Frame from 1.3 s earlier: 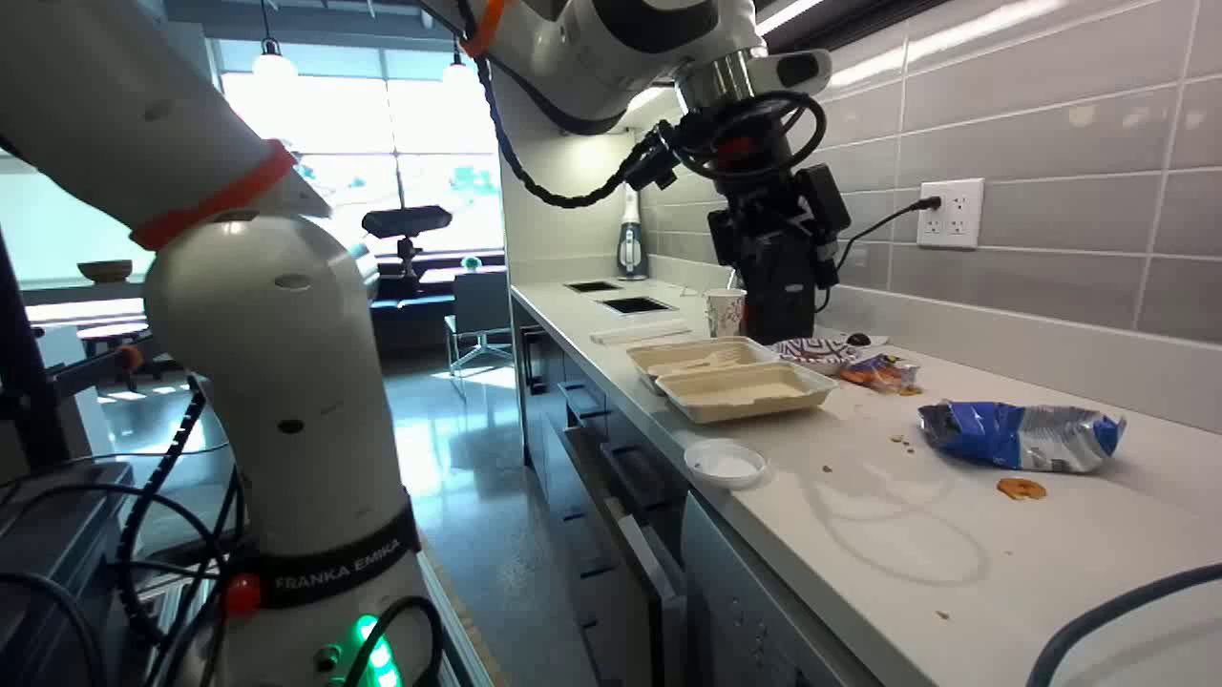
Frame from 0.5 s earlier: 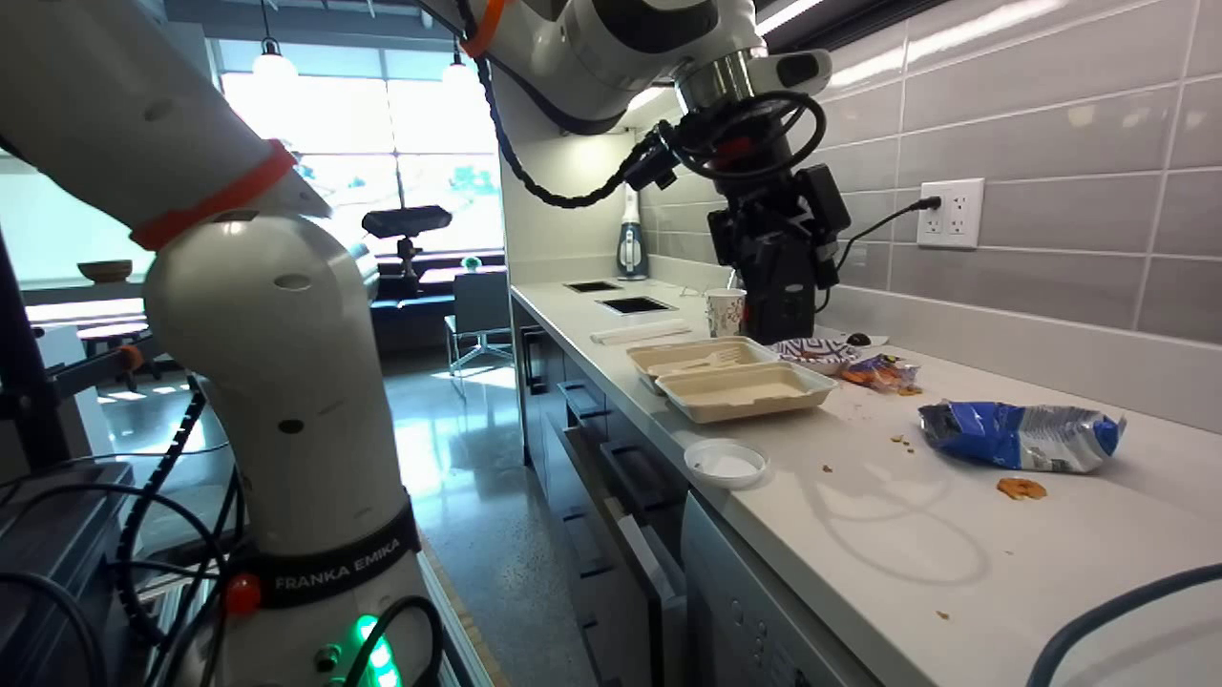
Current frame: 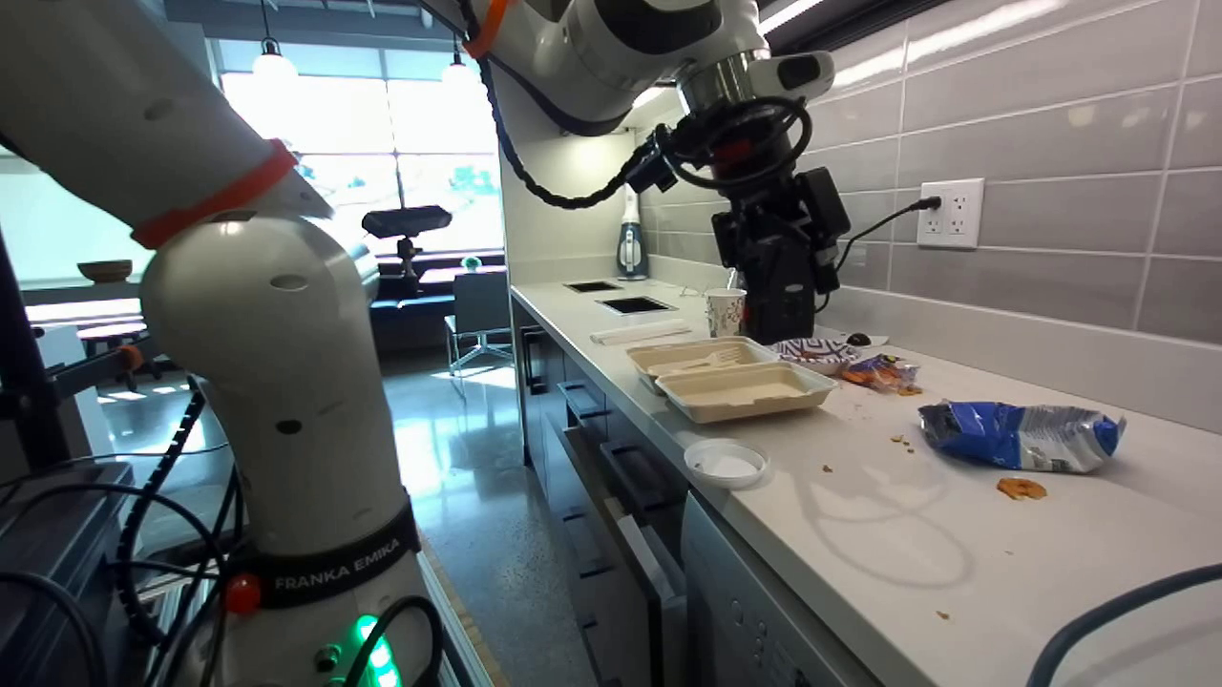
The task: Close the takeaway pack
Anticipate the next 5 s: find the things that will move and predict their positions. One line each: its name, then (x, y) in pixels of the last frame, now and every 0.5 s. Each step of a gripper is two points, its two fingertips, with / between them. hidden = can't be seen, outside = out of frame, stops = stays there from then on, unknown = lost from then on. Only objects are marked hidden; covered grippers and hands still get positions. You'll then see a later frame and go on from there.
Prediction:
gripper: (829, 292)/(766, 303) (814, 368)/(778, 361) (787, 387)/(781, 367) (772, 397)/(779, 373) (777, 416)/(798, 391) (768, 424)/(799, 396) (770, 430)/(803, 402) (774, 439)/(813, 414) (770, 432)/(815, 408) (759, 439)/(805, 418) (748, 426)/(795, 409)

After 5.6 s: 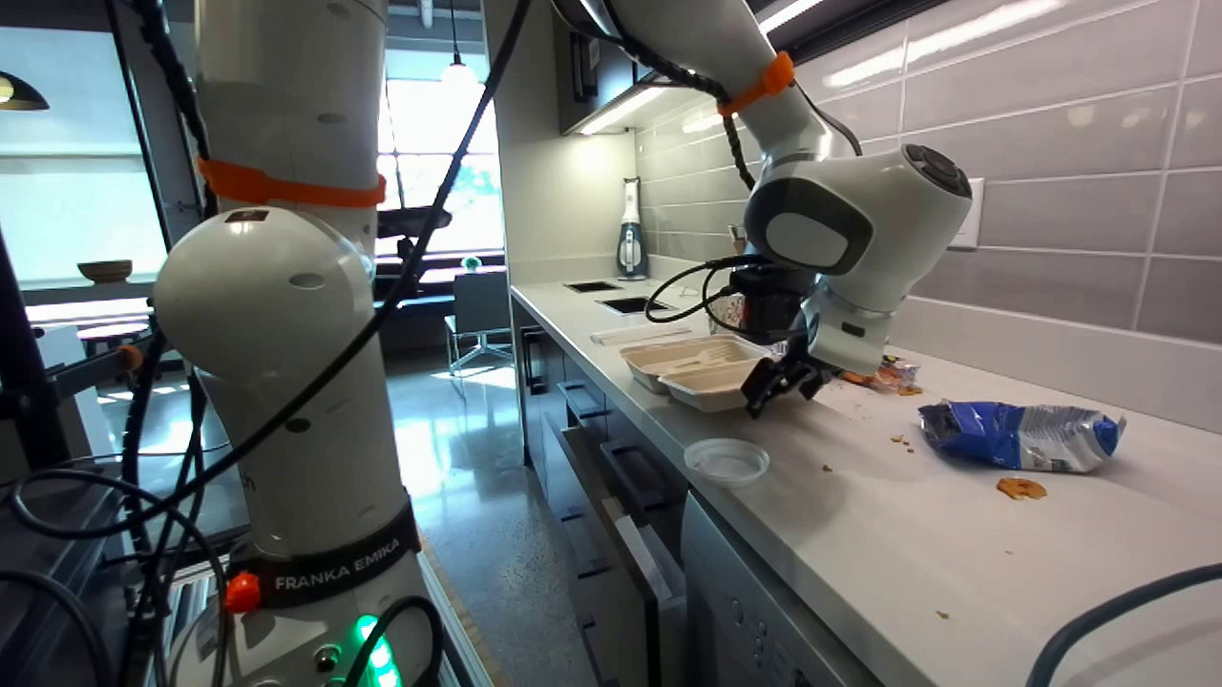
beige clamshell takeaway pack: (720, 370) (716, 367) (712, 364) (708, 360) (706, 356) (704, 353) (700, 350) (698, 347) (695, 343) stops
gripper: (752, 415)/(800, 397) (751, 404)/(799, 386) (755, 391)/(802, 371) (753, 374)/(796, 353) (754, 359)/(795, 337) (751, 347)/(790, 323) (747, 340)/(785, 316) (741, 332)/(777, 308) (740, 327)/(771, 300) (732, 320)/(758, 291) (726, 315)/(749, 285)

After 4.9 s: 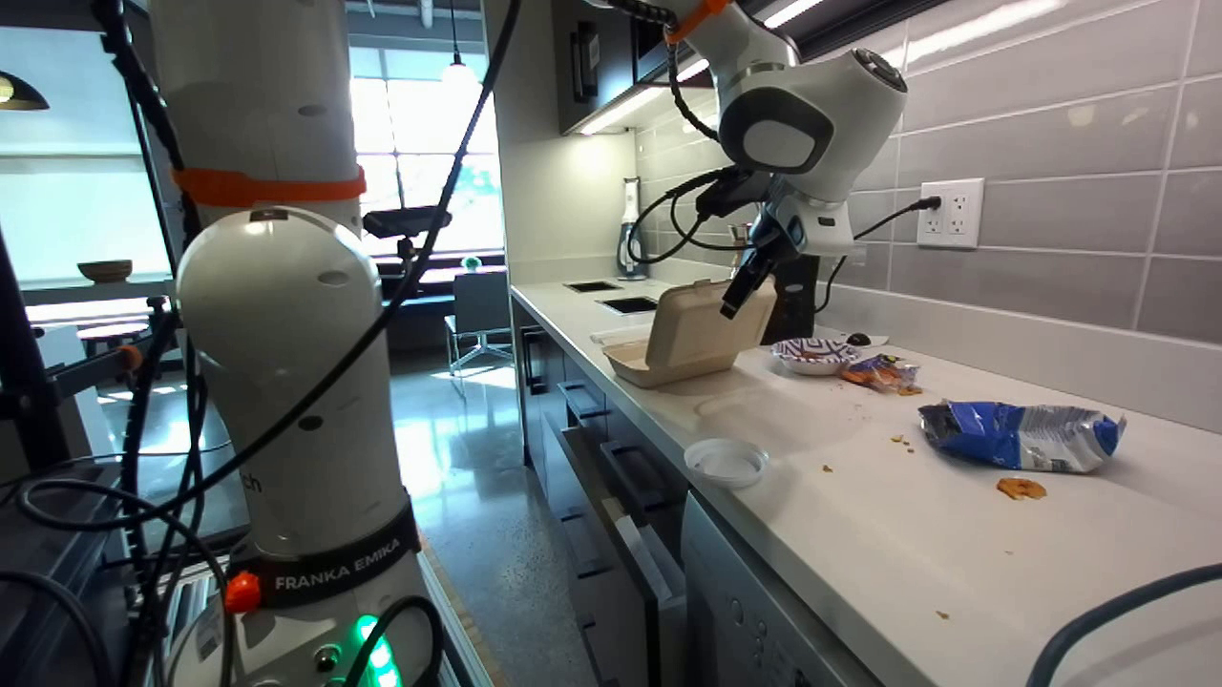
beige clamshell takeaway pack: (689, 338) (688, 336) (685, 335) (679, 333) (674, 332) (670, 332) (666, 332) (664, 332) (663, 332) (667, 346) (672, 359)
gripper: (727, 316)/(750, 287) (725, 311)/(745, 282) (721, 305)/(740, 276) (706, 303)/(723, 275) (708, 303)/(724, 275) (700, 302)/(715, 275) (697, 301)/(711, 275) (695, 301)/(709, 275) (695, 303)/(708, 276) (726, 308)/(742, 281) (786, 331)/(800, 302)

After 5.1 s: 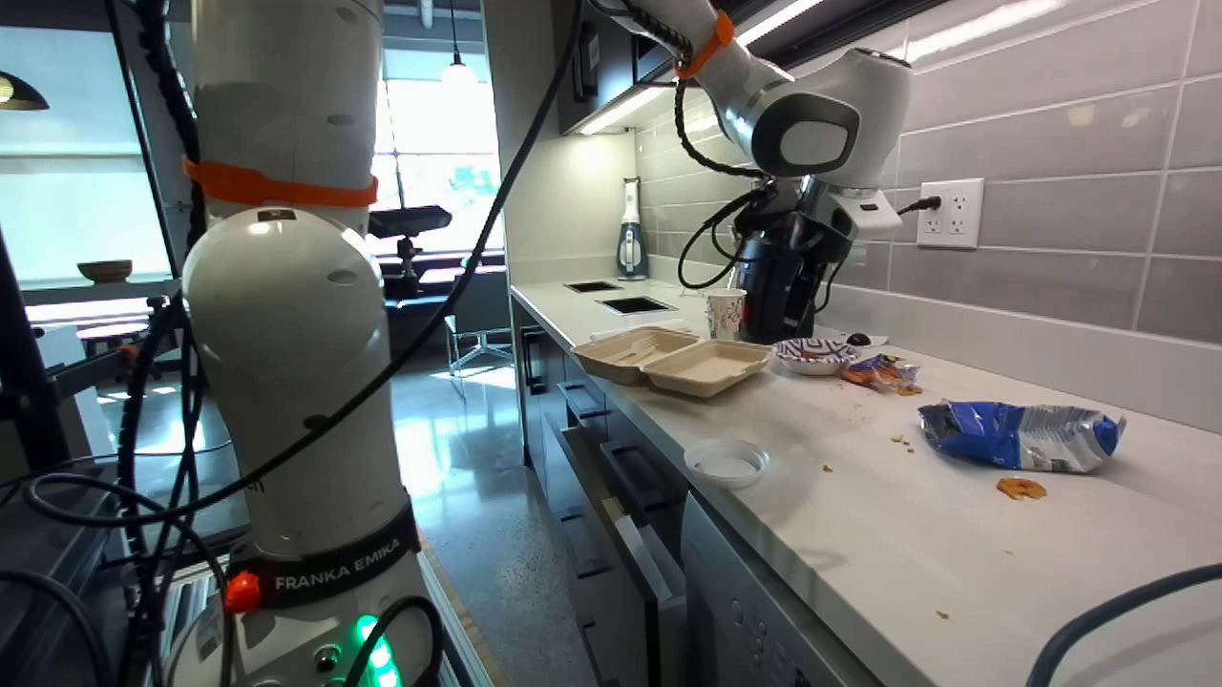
beige clamshell takeaway pack: (672, 361) (672, 361) (672, 361) (672, 361) (672, 361) (679, 361) (695, 363) (711, 364) (740, 368) (762, 369) (769, 376)
gripper: (788, 336)/(801, 307) (774, 372)/(766, 342) (771, 375)/(741, 349) (772, 371)/(737, 346) (761, 370)/(721, 348) (766, 382)/(724, 362) (768, 385)/(744, 375) (773, 383)/(772, 382) (804, 392)/(803, 392) (839, 395)/(838, 394) (847, 376)/(829, 370)

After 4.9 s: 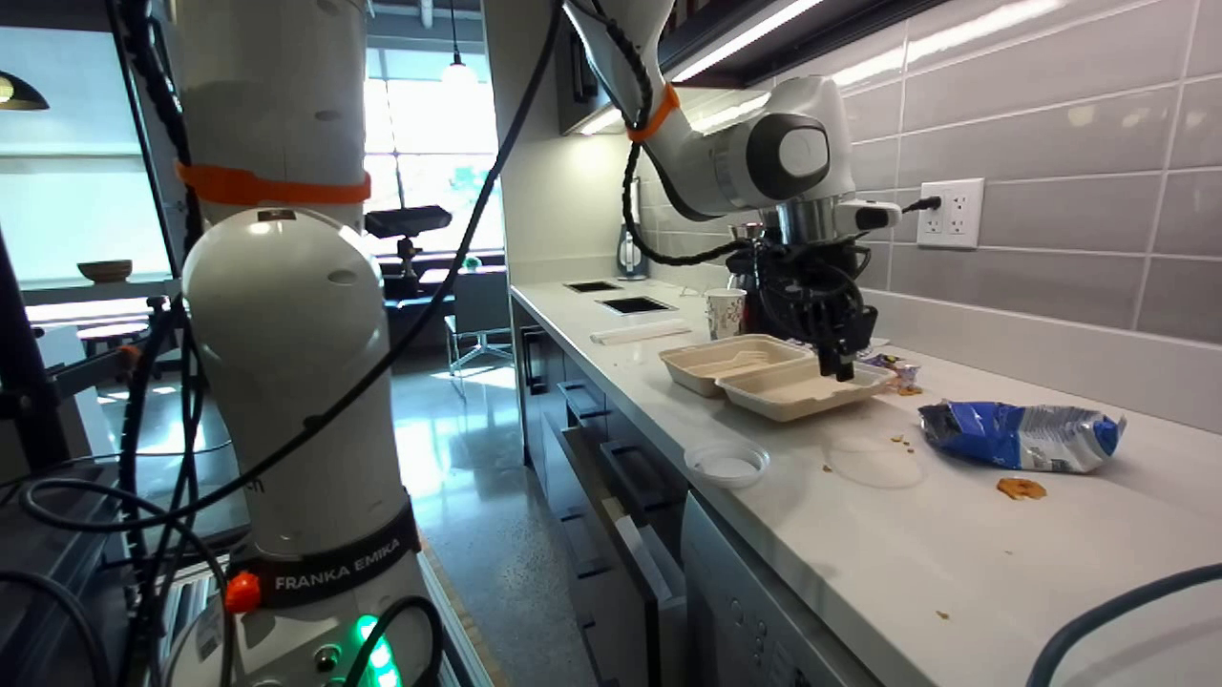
beige clamshell takeaway pack: (769, 376) (769, 378) (769, 378) (769, 379) (769, 380) (769, 380) (767, 380) (766, 380) (757, 373) (746, 364) (736, 352)
gripper: (845, 379)/(830, 374) (863, 369)/(839, 353) (876, 398)/(873, 376) (850, 421)/(872, 399) (840, 427)/(883, 409) (844, 414)/(891, 397) (832, 429)/(879, 413) (833, 433)/(879, 417) (809, 419)/(854, 403) (803, 393)/(846, 373) (792, 341)/(832, 318)

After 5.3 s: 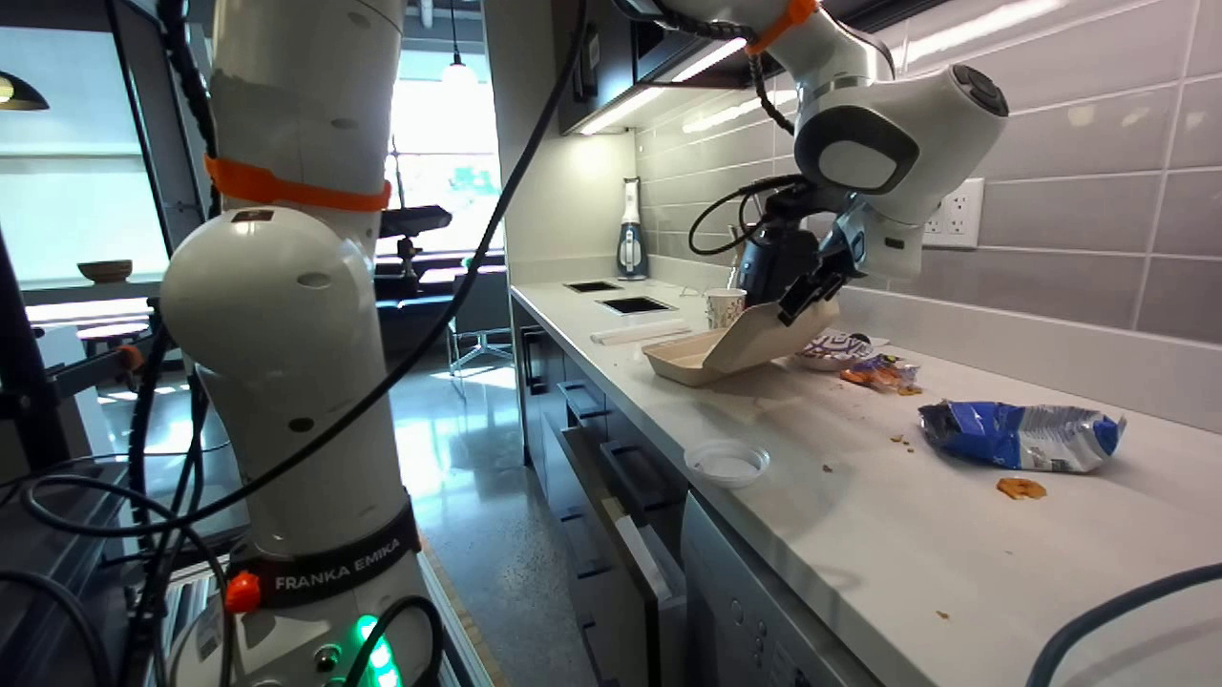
beige clamshell takeaway pack: (735, 345) (726, 339) (720, 335) (715, 333) (706, 332) (701, 332) (697, 329) (692, 327) stops
gripper: (784, 323)/(820, 299) (768, 305)/(798, 280) (763, 296)/(789, 270) (752, 289)/(775, 263) (732, 288)/(752, 262) (729, 291)/(746, 266) (722, 283)/(735, 257) (707, 276)/(716, 249) (696, 279)/(701, 252) (687, 284)/(691, 258) (673, 291)/(675, 267)

